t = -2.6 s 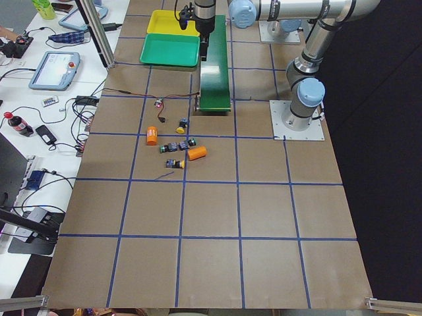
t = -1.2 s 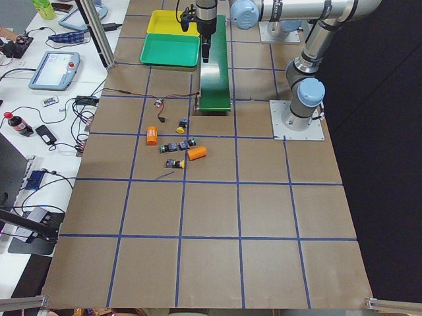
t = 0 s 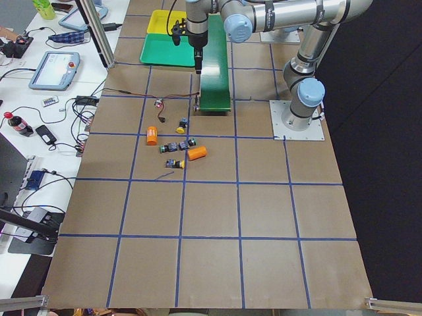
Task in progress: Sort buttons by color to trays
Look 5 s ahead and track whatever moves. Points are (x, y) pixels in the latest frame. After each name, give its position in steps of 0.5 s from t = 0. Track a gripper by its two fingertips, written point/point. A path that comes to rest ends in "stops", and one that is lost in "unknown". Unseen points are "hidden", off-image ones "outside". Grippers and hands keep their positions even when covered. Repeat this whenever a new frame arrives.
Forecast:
orange cylinder: (152, 136) (152, 136) (152, 136) (152, 136) (152, 136) (152, 136) (152, 136) (152, 136) (156, 122) (163, 108) (181, 104)
robot's left gripper: (196, 76)/(196, 62) (177, 97)/(177, 82) (151, 121)/(153, 106) (146, 136)/(148, 122) (143, 142)/(146, 127) (144, 142)/(147, 128) (146, 143)/(149, 128) (148, 144)/(151, 130) (150, 140)/(152, 126) (163, 107)/(165, 93) (194, 94)/(195, 81)

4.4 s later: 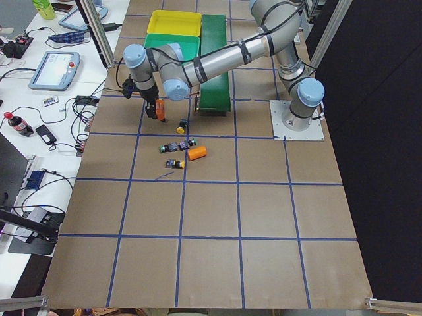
orange cylinder: (160, 109) (177, 105) (195, 100) (212, 96) (213, 95) hidden hidden hidden (212, 86) hidden hidden
orange cylinder: (196, 153) (196, 153) (196, 153) (196, 153) (196, 153) (196, 153) (196, 153) (196, 153) (196, 153) (194, 149) (192, 145)
robot's left gripper: (157, 116)/(159, 102) (187, 93)/(188, 80) (207, 99)/(208, 87) (209, 104)/(210, 91) (210, 102)/(211, 89) (203, 97)/(203, 84) (194, 124)/(194, 108) (195, 150)/(193, 134) (197, 158)/(195, 143) (196, 160)/(194, 148) (192, 153)/(191, 145)

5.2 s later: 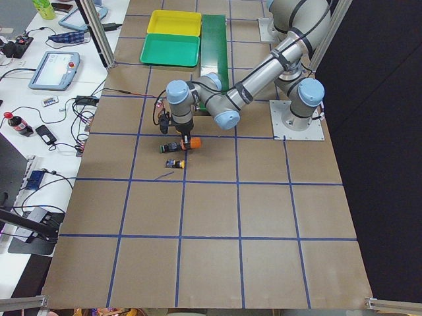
orange cylinder: hidden hidden (212, 74) (212, 73) (212, 72) (212, 70) (212, 67) (212, 65) (212, 63) (212, 61) (212, 59)
orange cylinder: (191, 144) (198, 124) (205, 104) (209, 94) (210, 93) (212, 91) (212, 88) (212, 85) (212, 83) stops
yellow push button: (175, 164) (175, 164) (175, 164) (175, 164) (175, 164) (175, 164) (175, 164) (175, 164) (175, 164) (175, 164) (174, 151)
robot's left gripper: (188, 142)/(187, 134) (192, 110)/(190, 102) (206, 100)/(202, 94) (210, 97)/(205, 91) (212, 94)/(206, 87) (201, 96)/(193, 85) (184, 128)/(179, 112) (172, 154)/(172, 137) (168, 170)/(170, 153) (170, 172)/(172, 159) (168, 161)/(169, 155)

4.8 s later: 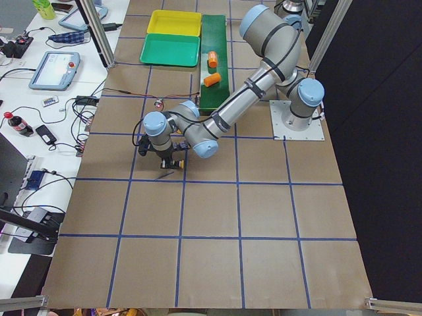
orange cylinder: (212, 59) (212, 57) (212, 56) (212, 54) hidden hidden hidden (212, 46) (212, 44) (212, 42) (212, 40)
orange cylinder: (212, 80) hidden hidden (212, 73) (212, 71) (212, 69) (212, 67) (212, 65) (212, 62) (212, 60) (212, 58)
yellow push button: (175, 164) (172, 133) (189, 113) (208, 94) (212, 97) hidden hidden hidden hidden hidden hidden
robot's left gripper: (170, 167)/(171, 161) (167, 137)/(168, 131) (186, 106)/(187, 101) (203, 97)/(204, 92) (209, 100)/(209, 95) (198, 102)/(199, 88) (174, 121)/(175, 105) (176, 133)/(177, 118) (175, 130)/(178, 114) (176, 130)/(180, 115) (178, 133)/(182, 118)

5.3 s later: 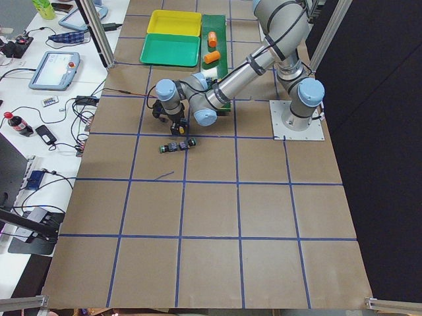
orange cylinder: (212, 39) (212, 38) (212, 36) (212, 34) (212, 32) (212, 30) (212, 29) (212, 27) (212, 25) (212, 24) (212, 22)
orange cylinder: (212, 57) (212, 55) (212, 53) (212, 51) (212, 49) hidden hidden hidden hidden (212, 39) (212, 38)
yellow push button: (182, 126) (182, 126) (182, 126) (183, 125) (184, 124) (188, 114) (193, 103) (198, 96) (204, 95) (210, 93) (212, 90)
robot's left gripper: (179, 134)/(183, 118) (181, 134)/(185, 118) (180, 132)/(183, 117) (180, 131)/(184, 116) (182, 132)/(185, 117) (180, 133)/(183, 120) (183, 112)/(186, 99) (207, 99)/(209, 87) (212, 102)/(214, 89) (209, 98)/(210, 83) (189, 105)/(191, 90)

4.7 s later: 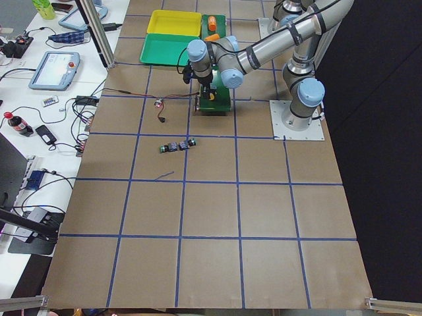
orange cylinder: (212, 23) (212, 21) (212, 19) (212, 18) (212, 16) (212, 14) (211, 13) (210, 11) (209, 10) stops
orange cylinder: (212, 39) (212, 37) (212, 35) (212, 33) (212, 32) (212, 30) (212, 28) (212, 27) (212, 25) stops
yellow push button: (212, 93) (212, 89) (211, 87) (211, 85) (211, 83) (212, 81) hidden hidden hidden hidden hidden
green push button: (169, 147) (169, 147) (169, 147) (168, 144) (165, 139) (163, 133) (176, 123) (193, 112) (210, 101) (214, 96) (214, 94)
robot's left gripper: (206, 98)/(207, 83) (181, 112)/(183, 97) (170, 141)/(170, 126) (170, 154)/(169, 139) (168, 152)/(166, 143) (162, 138)/(161, 132) (181, 105)/(180, 99) (205, 99)/(205, 92) (212, 101)/(213, 94) (204, 101)/(207, 87) (189, 108)/(191, 93)

